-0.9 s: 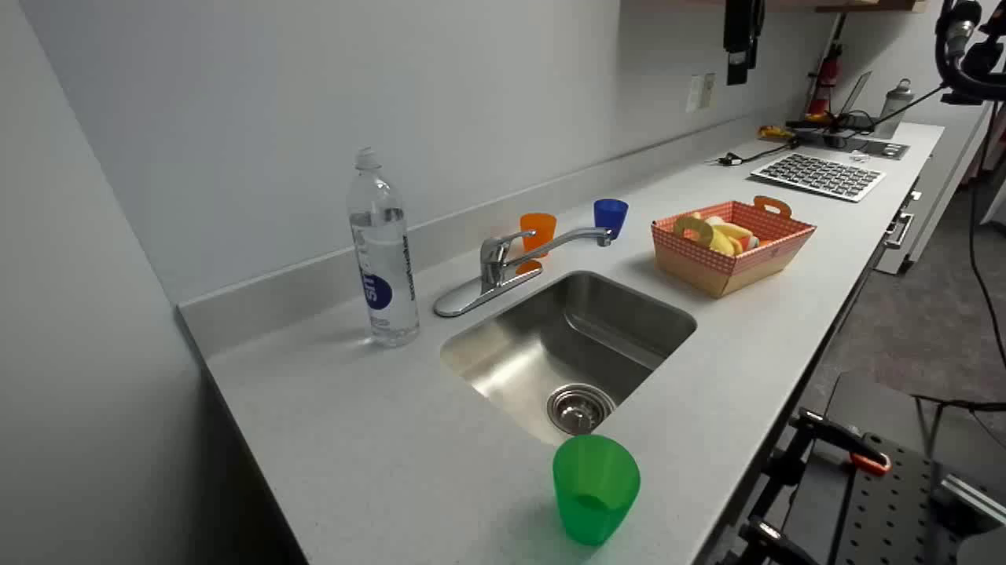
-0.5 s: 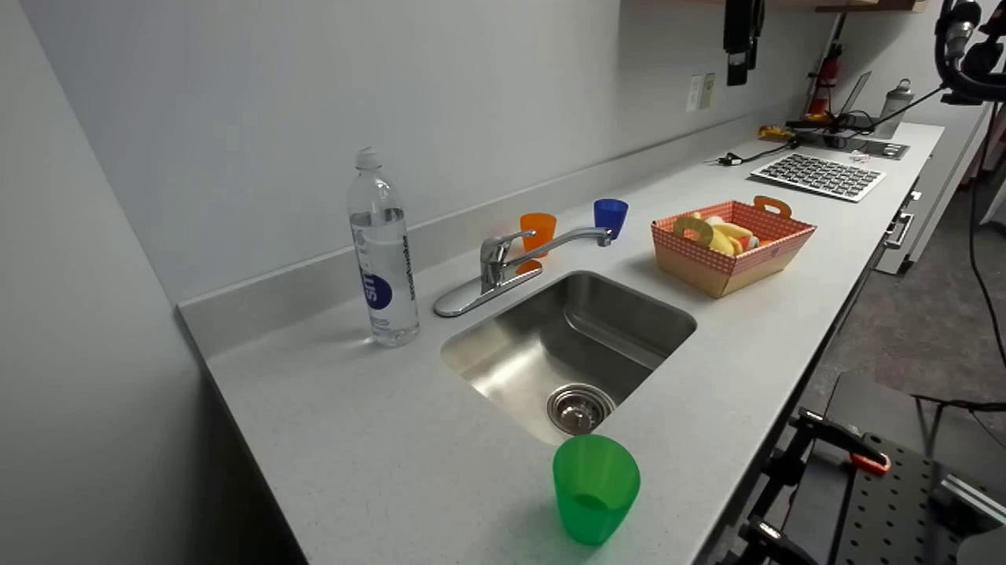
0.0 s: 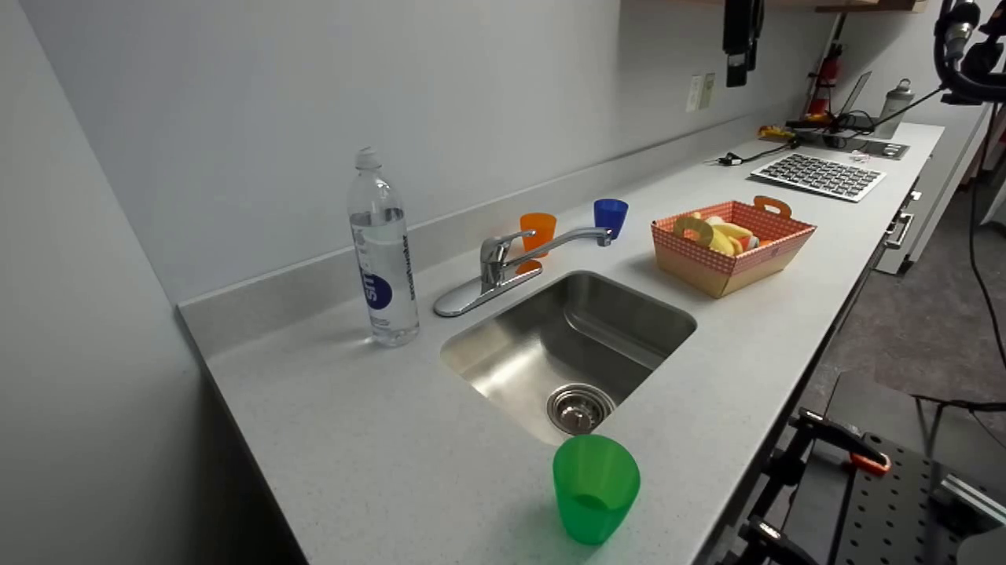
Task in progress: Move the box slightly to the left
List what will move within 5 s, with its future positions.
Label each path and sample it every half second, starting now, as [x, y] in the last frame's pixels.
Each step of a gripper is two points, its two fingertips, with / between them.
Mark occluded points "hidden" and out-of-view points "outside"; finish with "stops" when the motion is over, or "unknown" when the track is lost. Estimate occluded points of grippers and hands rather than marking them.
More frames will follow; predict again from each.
red checkered cardboard box: [732, 246] [732, 246] [732, 246] [732, 246] [732, 246] [732, 246] [732, 246] [732, 246] [730, 246] [722, 247] [701, 248]
black robot gripper: [734, 86]/[750, 69] [728, 94]/[745, 78] [714, 117]/[737, 103] [699, 142]/[728, 129] [686, 162]/[719, 149] [678, 168]/[711, 156] [669, 175]/[703, 162] [659, 193]/[692, 179] [647, 234]/[676, 219] [637, 261]/[659, 247] [632, 259]/[642, 253]

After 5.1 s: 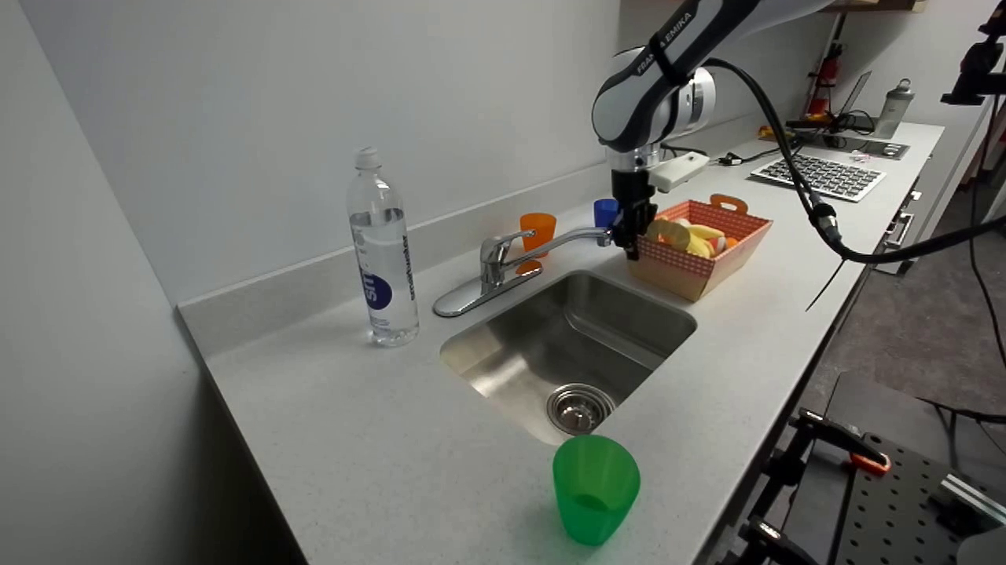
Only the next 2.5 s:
red checkered cardboard box: [698, 248] [671, 250] [662, 251] stops
black robot gripper: [632, 259]/[640, 254] [611, 267]/[619, 261] [605, 268]/[613, 262] [604, 255]/[615, 246] [602, 243]/[616, 231] [600, 232]/[618, 218]

